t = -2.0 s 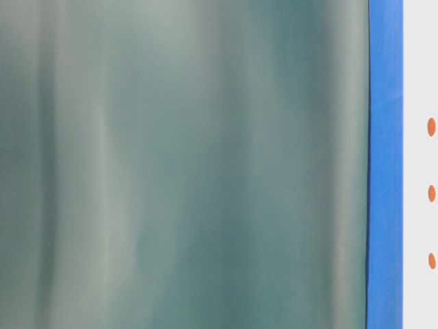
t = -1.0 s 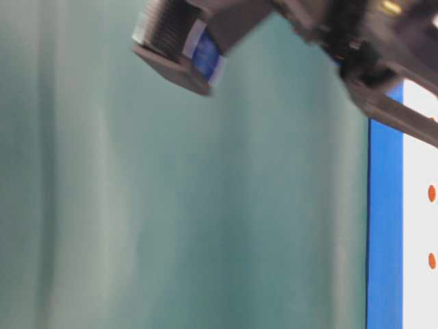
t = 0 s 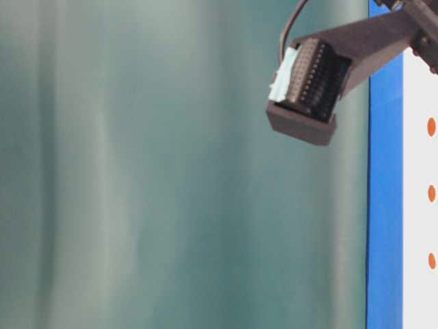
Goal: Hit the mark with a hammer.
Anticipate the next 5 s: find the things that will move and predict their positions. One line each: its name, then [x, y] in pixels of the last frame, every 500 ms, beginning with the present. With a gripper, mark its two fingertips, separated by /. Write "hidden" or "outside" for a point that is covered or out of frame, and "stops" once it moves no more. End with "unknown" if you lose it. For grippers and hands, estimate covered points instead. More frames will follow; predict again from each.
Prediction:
wooden mallet: hidden hidden [360, 223] [341, 217] [310, 208] [258, 206] [222, 206] [217, 207] [210, 209] stops
robot's left gripper: outside outside outside outside outside outside outside outside outside [176, 287]/[127, 298] [177, 258]/[134, 260]
robot's right gripper: outside outside [361, 109]/[362, 114] [322, 144]/[322, 144] [302, 146]/[301, 145] [259, 157]/[251, 159] [226, 167]/[216, 169] [222, 168]/[212, 169] [214, 172]/[204, 173] stops

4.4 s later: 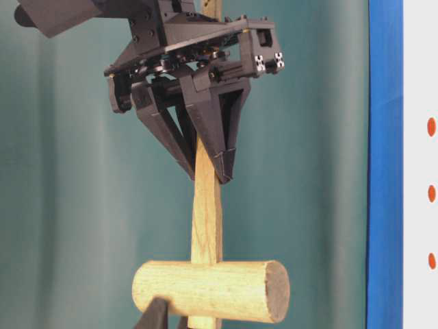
wooden mallet: [208, 210] [209, 210] [218, 209] [233, 213] [263, 217] [274, 221] [274, 221] [274, 221] [275, 216] [262, 179] [249, 150]
robot's left gripper: [175, 301]/[125, 315] [177, 257]/[129, 261] [177, 259]/[148, 259] [181, 261]/[153, 262] [194, 269]/[188, 274] [195, 270]/[193, 277] [194, 270]/[193, 277] [195, 271]/[194, 279] [184, 273]/[179, 287] outside outside
robot's right gripper: [211, 173]/[202, 174] [212, 173]/[203, 174] [219, 172]/[210, 173] [239, 172]/[196, 176] [225, 146]/[202, 152] [250, 164]/[233, 164] [304, 184]/[286, 179] [291, 185]/[288, 184] [290, 184]/[288, 183] [266, 123]/[266, 123] [255, 92]/[255, 92]

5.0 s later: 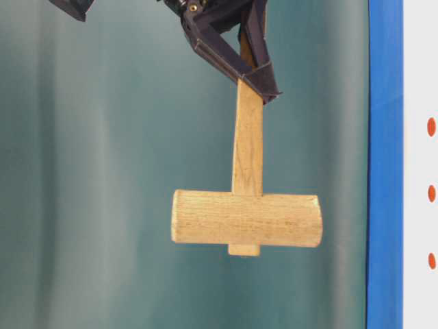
wooden mallet: [248, 150] [259, 151] [259, 194] [359, 195] [336, 176] [257, 123] [271, 117] [291, 113] [259, 74] [374, 59] [287, 63]
robot's right gripper: [255, 92]/[255, 92] [264, 99]/[263, 99] [266, 151]/[265, 150] [357, 154]/[355, 152] [346, 136]/[345, 135] [261, 68]/[261, 68] [392, 68]/[390, 68] [301, 60]/[301, 60] [268, 15]/[268, 16] [406, 1]/[404, 1] [292, 7]/[292, 8]

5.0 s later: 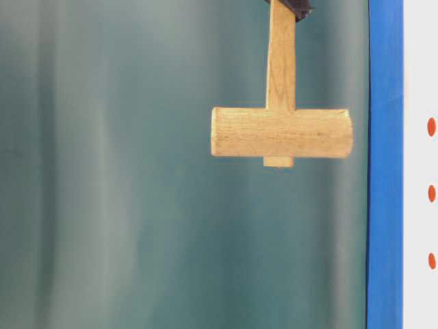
wooden mallet: [281, 63] [285, 121] [286, 214] [286, 216] [285, 217] [285, 217] [288, 218] [294, 222] [298, 229] [305, 244] [313, 252]
robot's left gripper: outside outside outside outside [206, 287]/[201, 301] [217, 262]/[214, 270] [219, 263]/[217, 268] [222, 264]/[220, 268] [246, 281]/[221, 276] [273, 307]/[236, 293] [277, 312]/[238, 297]
robot's right gripper: [292, 6]/[292, 7] [290, 61]/[290, 62] [291, 166]/[290, 165] [289, 170]/[288, 169] [288, 170]/[288, 169] [288, 170]/[288, 169] [288, 170]/[288, 169] [288, 173]/[283, 163] [284, 160]/[274, 156] [285, 160]/[265, 163] [322, 183]/[290, 184]

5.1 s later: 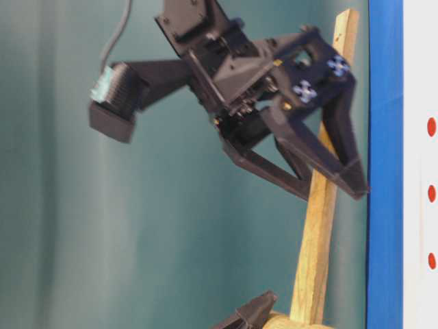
wooden mallet: [315, 254] [313, 255] [312, 255] [311, 256] [343, 225] [355, 212] [366, 200] [373, 192] hidden hidden hidden
robot's left gripper: [277, 312]/[237, 297] [277, 313]/[237, 298] [276, 311]/[235, 296] [275, 327]/[193, 302] outside outside outside outside outside stops
robot's right gripper: [345, 191]/[307, 192] [331, 198]/[325, 198] [333, 197]/[327, 198] [333, 199]/[327, 199] [331, 131]/[326, 133] [315, 84]/[311, 87] [326, 71]/[325, 75] [390, 71]/[387, 77] [434, 176]/[429, 176] outside outside

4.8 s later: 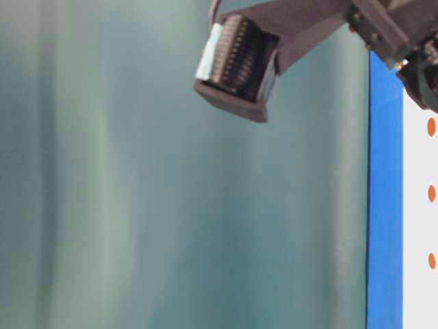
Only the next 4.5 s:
robot's right gripper: outside outside outside [409, 122]/[388, 138] [321, 149]/[316, 144] [264, 102]/[268, 103] outside outside outside outside

